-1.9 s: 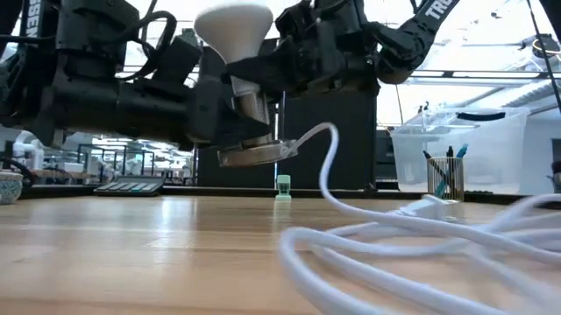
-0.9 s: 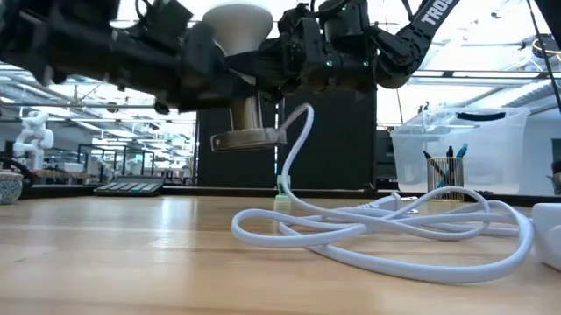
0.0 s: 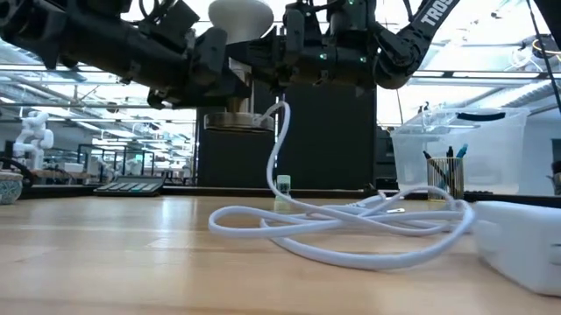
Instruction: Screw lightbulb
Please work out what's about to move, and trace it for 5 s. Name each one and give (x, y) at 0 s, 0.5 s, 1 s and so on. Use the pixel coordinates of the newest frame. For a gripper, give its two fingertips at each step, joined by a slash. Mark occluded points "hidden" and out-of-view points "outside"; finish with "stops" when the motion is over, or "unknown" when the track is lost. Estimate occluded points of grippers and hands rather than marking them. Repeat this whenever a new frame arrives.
white light bulb: (241, 25) (242, 23) (242, 17) (247, 11) (250, 7) (241, 6) (228, 4) (215, 3) (210, 3) hidden hidden
metal lamp socket base: (238, 108) (238, 104) (239, 101) (235, 97) (222, 93) (218, 90) (210, 79) (201, 73) (198, 75) (202, 75) (206, 74)
white power cord with inline switch: (408, 229) (386, 224) (382, 222) (378, 220) (374, 219) (366, 218) (335, 220) (304, 222) stops
robot's left gripper: (230, 100)/(251, 92) (236, 102)/(256, 97) (258, 95)/(267, 92) (252, 93)/(247, 87) (242, 83)/(227, 72) (241, 86)/(217, 73) (227, 66)/(196, 53) (223, 60)/(190, 46) (231, 68)/(201, 55) stops
robot's right gripper: (223, 47)/(225, 55) (223, 46)/(226, 54) (222, 34)/(222, 44) (224, 25)/(221, 36) (230, 22)/(223, 33) (223, 11)/(212, 24) outside outside outside outside/(188, 11) (185, 1)/(195, 26)

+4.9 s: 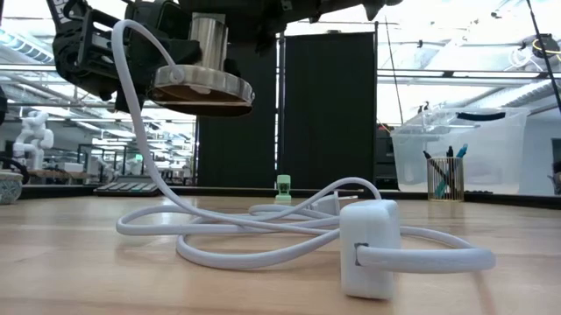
white light bulb: hidden (209, 2) (213, 1) (215, 2) (222, 3) (231, 3) (246, 5) (256, 7) (257, 9) (256, 9) (251, 9)
metal lamp socket base: (205, 74) (208, 72) (210, 73) (211, 72) (218, 73) (229, 76) (245, 84) (256, 89) stops
white power cord with inline switch: (305, 222) (305, 222) (305, 222) (306, 222) (308, 223) (311, 224) (313, 226) stops
robot's left gripper: (233, 65)/(204, 53) (234, 61)/(204, 49) (234, 59)/(204, 49) (237, 61)/(209, 50) (245, 63)/(220, 52) (248, 62)/(225, 51) (267, 79)/(255, 70) (275, 82)/(272, 76) (269, 87)/(273, 82) (266, 82)/(271, 78) (265, 83)/(271, 79)
robot's right gripper: (185, 1)/(194, 26) outside/(197, 13) (209, 3)/(232, 27) outside/(284, 17) (412, 22)/(416, 43) (477, 44)/(471, 61) (419, 8)/(421, 29) (321, 3)/(337, 27) (253, 9)/(280, 27) (248, 28)/(275, 43) (238, 34)/(264, 48)

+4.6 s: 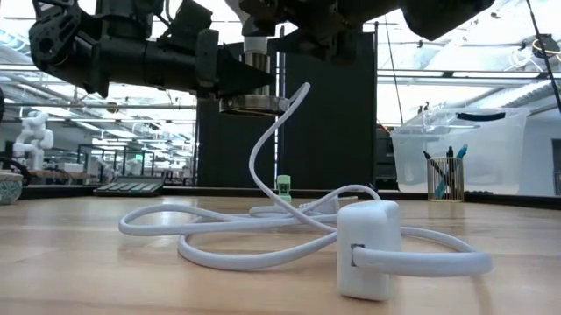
white light bulb: (256, 9) (250, 9) (245, 9) (237, 7) (221, 2) (219, 3) (232, 6) (249, 13) (269, 26) (298, 65) (322, 119)
metal lamp socket base: (255, 92) (254, 90) (253, 87) (245, 82) (210, 70) (214, 90) (243, 135) (253, 164) (256, 180) (257, 186) (257, 186)
white power cord with inline switch: (317, 229) (315, 228) (313, 227) (309, 225) (288, 222) (262, 229) (273, 237) (279, 241) (284, 243) stops
robot's left gripper: (265, 82)/(271, 78) (265, 83)/(271, 79) (268, 86)/(272, 82) (269, 74)/(258, 65) (235, 49)/(204, 33) (239, 78)/(211, 63) (265, 123)/(263, 119) (267, 174)/(272, 175) (266, 171)/(279, 169) (267, 154)/(279, 147) (267, 123)/(278, 113)
robot's right gripper: (247, 29)/(274, 44) (236, 34)/(261, 49) (239, 36)/(251, 42) (226, 19)/(239, 28) outside outside outside outside (249, 23)/(262, 31) (296, 88)/(308, 93) (306, 143)/(317, 152)

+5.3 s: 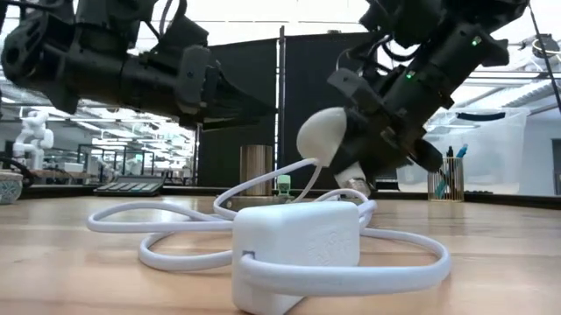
white light bulb: (330, 144) (331, 157) (336, 168) (339, 174) (323, 174) (306, 175) (321, 176) (348, 177) (377, 178) (388, 178) (394, 178)
robot's left gripper: (260, 118)/(272, 111) (244, 82)/(253, 71) (199, 17)/outside (197, 30)/(189, 7) (197, 34)/(188, 12) (197, 26)/(189, 0) outside outside (126, 19)/(126, 19) (130, 61)/(130, 61) (138, 71)/(138, 71)
robot's right gripper: (331, 169)/(343, 176) (336, 182)/(348, 190) (343, 191)/(356, 198) (351, 195)/(364, 203) (334, 182)/(351, 195) (324, 127)/(337, 143) (364, 18)/(364, 21) (416, 0)/(416, 0) (447, 48)/(447, 48) (460, 61)/(460, 61) (463, 64)/(463, 64)

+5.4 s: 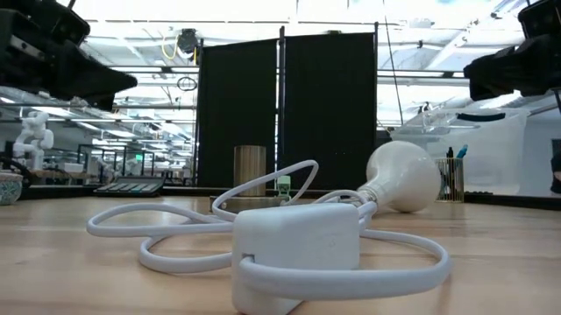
white light bulb: (399, 179) (382, 178) (356, 177) (328, 177) (315, 176) (315, 176) (333, 176) (352, 177) (375, 178) (387, 179) (394, 179)

